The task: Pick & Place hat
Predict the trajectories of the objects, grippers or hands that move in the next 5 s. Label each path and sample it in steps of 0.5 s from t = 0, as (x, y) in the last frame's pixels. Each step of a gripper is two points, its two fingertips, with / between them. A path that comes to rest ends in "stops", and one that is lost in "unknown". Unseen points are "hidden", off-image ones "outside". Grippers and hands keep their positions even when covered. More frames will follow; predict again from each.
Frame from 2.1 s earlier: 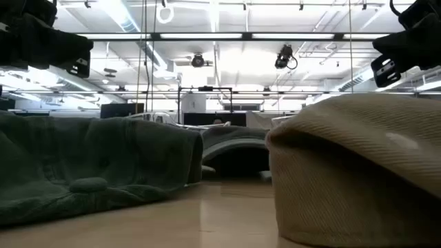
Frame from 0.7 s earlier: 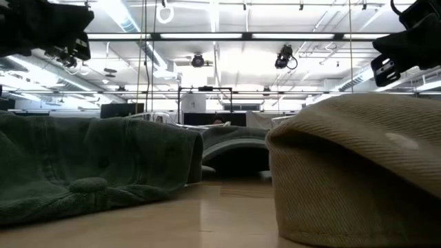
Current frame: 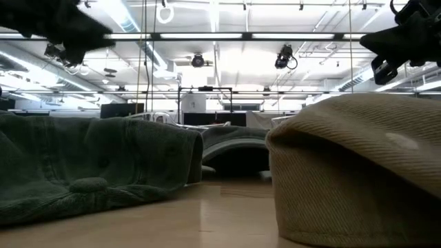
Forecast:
tan baseball cap: hidden hidden hidden hidden (147, 88) (154, 101) (164, 117) (174, 133) hidden hidden hidden
robot's left gripper: (116, 48)/(112, 37) (96, 120)/(105, 109) (86, 145)/(98, 137) (100, 147)/(101, 146) (148, 80)/(148, 80) (172, 58)/(173, 58) (180, 102)/(181, 102) (182, 119)/(183, 119) (180, 137)/(186, 136) (187, 79)/(192, 76) (198, 59)/(202, 55)
robot's right gripper: (361, 41)/(360, 43) (361, 50)/(360, 52) (361, 50)/(360, 52) (361, 50)/(360, 52) (361, 50)/(360, 52) (361, 50)/(360, 52) (361, 50)/(360, 52) (361, 50)/(360, 52) (361, 50)/(360, 52) (367, 5)/(357, 18) outside/(340, 1)

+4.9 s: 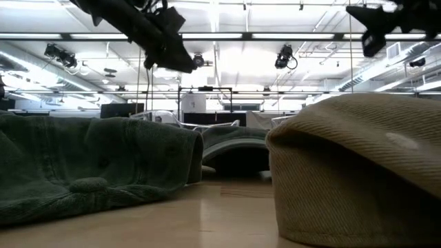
tan baseball cap: (369, 172) (369, 172) (369, 172) (367, 172) (363, 171) (350, 171) (330, 152) (309, 72) (241, 76) (232, 74) (220, 73)
robot's left gripper: (192, 69)/(196, 65) (204, 22)/(204, 15) (186, 1)/outside outside outside outside outside outside (205, 25)/(206, 17) (226, 56)/(232, 49) (224, 67)/(226, 67)
robot's right gripper: outside/(345, 9) (341, 19)/(324, 41) (390, 66)/(365, 91) outside/(402, 127) outside/(434, 72) (419, 148)/(380, 144) (385, 111)/(383, 111) (292, 41)/(292, 41) (249, 56)/(249, 56) (241, 54)/(241, 54) (242, 54)/(242, 53)

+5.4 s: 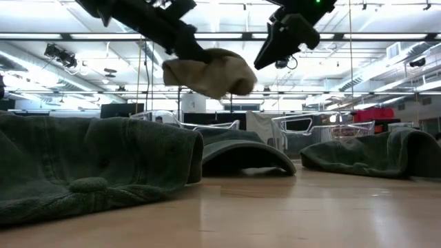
tan baseball cap: (210, 73) (182, 98) (175, 109) (170, 124) stops
robot's left gripper: (208, 58)/(208, 58) (185, 82)/(185, 82) (180, 92)/(180, 92) (181, 122)/(180, 123) (188, 95)/(188, 98) (194, 68)/(193, 68) (195, 67)/(195, 67) (196, 66)/(195, 66) (197, 65)/(196, 63) (208, 11)/(198, 0) outside
robot's right gripper: (257, 68)/(256, 65) (258, 69)/(257, 65) (257, 69)/(255, 66) (256, 68)/(255, 66) (261, 70)/(259, 68) (355, 89)/(346, 93) outside outside outside outside (311, 49)/(311, 49)

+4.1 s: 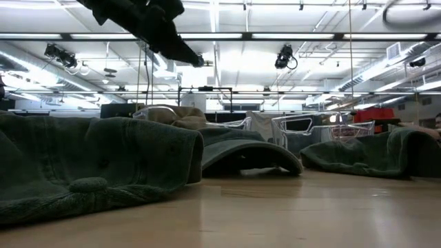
tan baseball cap: hidden hidden hidden (249, 89) (232, 84) (228, 86) (212, 67) (194, 89) (188, 114) stops
green baseball cap: (375, 154) (371, 155) (367, 155) stops
robot's left gripper: (199, 60)/(197, 56) outside (216, 7)/outside (241, 60)/(236, 57) (241, 86)/(235, 85) (235, 93)/(235, 93) (220, 55)/(220, 55) (194, 76)/(194, 76) (195, 118)/(195, 118) (193, 95)/(193, 98) (206, 69)/(205, 68)
robot's right gripper: outside (435, 2)/(433, 2) (299, 55)/(299, 55) (276, 87)/(276, 87) (254, 71)/(253, 71) (257, 74)/(252, 70) (294, 84)/(283, 72) (307, 89)/(300, 79) (296, 96)/(289, 90) (301, 100)/(293, 94) (294, 100)/(284, 93)

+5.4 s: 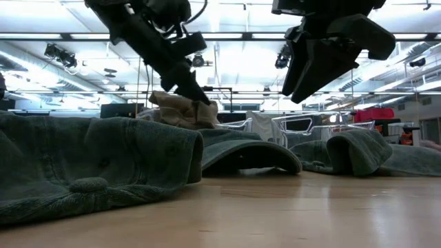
green baseball cap: (365, 155) (365, 155) (365, 155) (365, 155) (367, 155) (368, 141) (356, 88) (327, 66) (315, 99) (319, 115) (324, 130)
robot's left gripper: (208, 103)/(208, 103) (187, 126)/(187, 126) (191, 108)/(191, 108) (187, 63)/(188, 62) stops
robot's right gripper: (293, 101)/(284, 94) (293, 101)/(284, 94) (301, 104)/(290, 98) (376, 110)/(352, 109) (361, 143)/(338, 136) (390, 151)/(388, 150) (381, 71)/(380, 71) (353, 61)/(353, 61) (332, 104)/(332, 104) (341, 126)/(340, 126) (342, 132)/(335, 128)

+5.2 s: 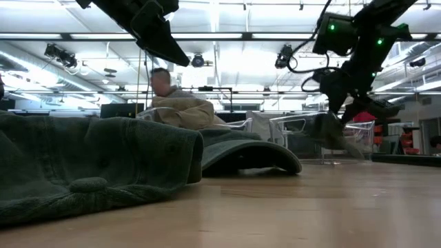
green baseball cap: (325, 136) (325, 138) (325, 141) (324, 141) (322, 140) (322, 140) (324, 141) (324, 140) (327, 139) (331, 137) (342, 142)
clear plastic bin: (322, 138) (322, 138) (322, 138) (324, 138) (328, 138) (329, 138) (329, 138) (330, 138) (331, 138) (336, 138) (349, 137)
robot's left gripper: (187, 65)/(188, 63) (185, 67)/(186, 65) (186, 67)/(186, 65) (186, 67)/(186, 65) (186, 67)/(186, 65) (184, 68)/(184, 67) (182, 71)/(182, 69) (183, 70)/(183, 68) (196, 81)/(198, 78) (198, 97)/(199, 95) (198, 97)/(199, 95)
robot's right gripper: (338, 126)/(330, 120) (314, 89)/(310, 84) (308, 114)/(308, 114) (327, 148)/(328, 148) (329, 145)/(329, 144) (311, 126)/(310, 124) (300, 117)/(296, 109) (298, 122)/(296, 117) (306, 127)/(306, 126) (320, 116)/(320, 115) (320, 138)/(318, 136)

